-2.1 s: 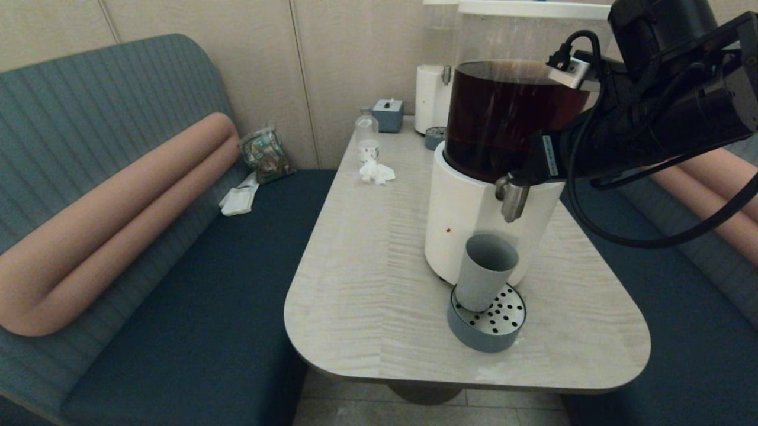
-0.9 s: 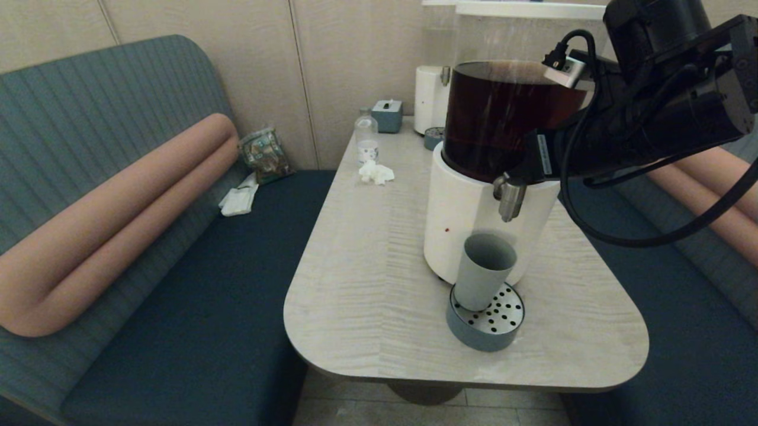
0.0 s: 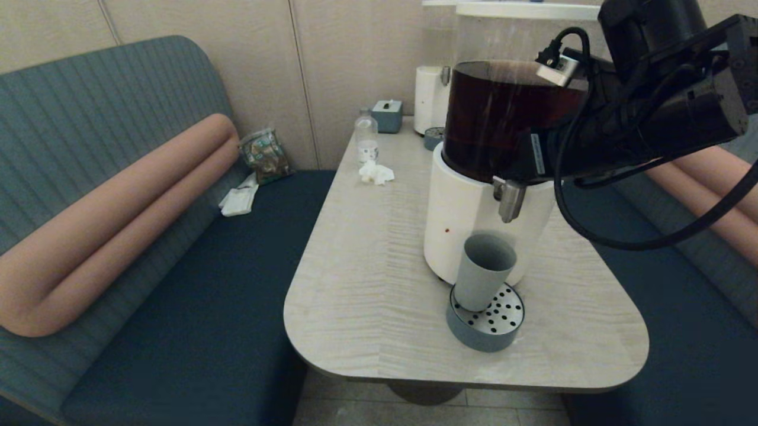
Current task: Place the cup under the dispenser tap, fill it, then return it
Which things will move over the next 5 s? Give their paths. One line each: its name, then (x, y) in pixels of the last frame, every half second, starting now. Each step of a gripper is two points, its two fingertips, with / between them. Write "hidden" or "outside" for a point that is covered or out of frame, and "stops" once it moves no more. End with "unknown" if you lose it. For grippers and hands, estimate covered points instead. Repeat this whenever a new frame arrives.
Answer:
robot's right gripper: (496, 179)/(497, 179) (495, 180)/(496, 180) (500, 176)/(501, 176) (508, 171)/(510, 171) (521, 162)/(522, 162) (547, 173)/(549, 173) (582, 202)/(583, 201) (642, 188)/(644, 188) (631, 143)/(633, 143) (539, 198)/(541, 198) (483, 193)/(485, 193)

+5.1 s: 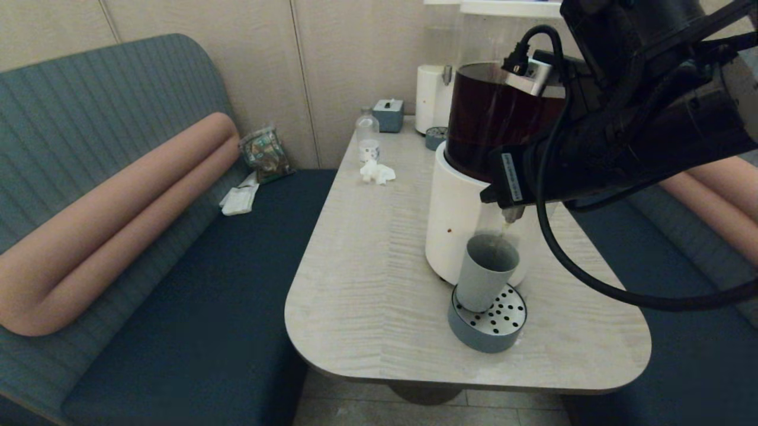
robot's right gripper: (482, 192)/(484, 192) (485, 184)/(487, 184) (482, 186)/(484, 186) (479, 178)/(480, 178) (480, 178)/(481, 178) (486, 176)/(487, 176) (487, 172)/(489, 172) (487, 176)/(489, 176) (491, 176)/(493, 175) (493, 172)/(494, 171) (494, 168)/(495, 167)

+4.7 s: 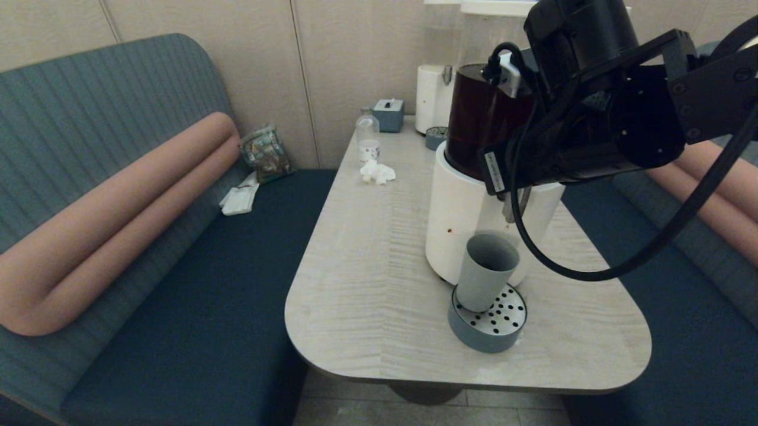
robot's right gripper: (494, 167)/(496, 167) (494, 168)/(496, 168) (497, 170)/(498, 169) (499, 170)/(500, 170) (500, 170)/(502, 170) (503, 169)/(505, 168) (494, 166)/(496, 166) (484, 157)/(486, 157) (505, 132)/(506, 132) (516, 151)/(518, 151) (542, 180)/(544, 180)

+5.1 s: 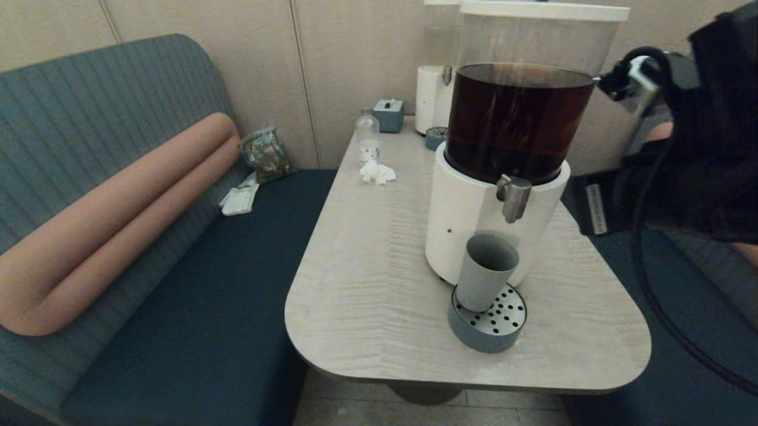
robot's right gripper: (573, 187)/(574, 187) outside outside outside outside outside outside outside outside outside outside

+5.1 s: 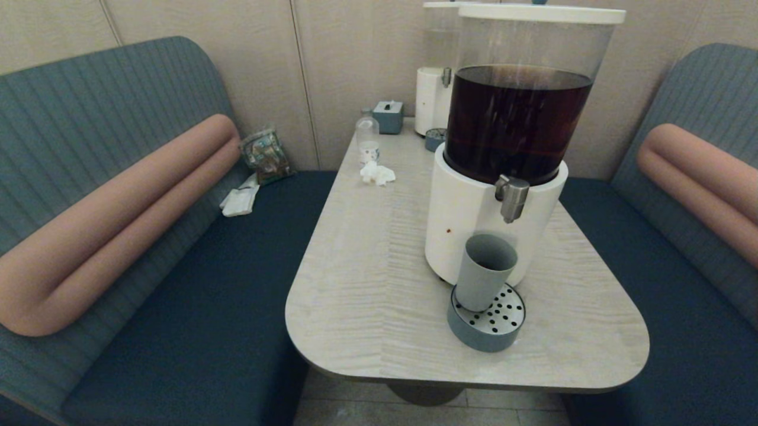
robot's left gripper: (1, 372)/(2, 373) (178, 217)/(198, 252) (271, 243)/(292, 308) (345, 254)/(368, 312) (406, 246)/(436, 295) (432, 247)/(466, 292) (446, 247)/(480, 292) (458, 248)/(494, 294) (464, 246)/(502, 290) (474, 246)/(513, 291) (477, 244)/(516, 288)

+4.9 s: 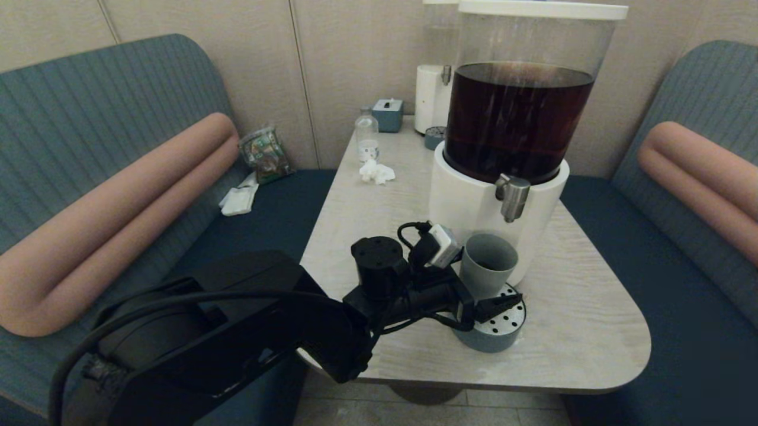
grey cup: (486, 271) (486, 271) (486, 271) (487, 273) (488, 275) (482, 280) (460, 275) (409, 254) (351, 233) (338, 229) (332, 221)
robot's left gripper: (477, 245)/(516, 289) (477, 243)/(517, 285) (479, 242)/(520, 283) (485, 247)/(516, 278) (489, 250)/(515, 276) (483, 257)/(510, 283) (466, 252)/(493, 277) (410, 232)/(435, 251) (350, 213)/(373, 225) (338, 210)/(360, 219) (330, 204)/(352, 211)

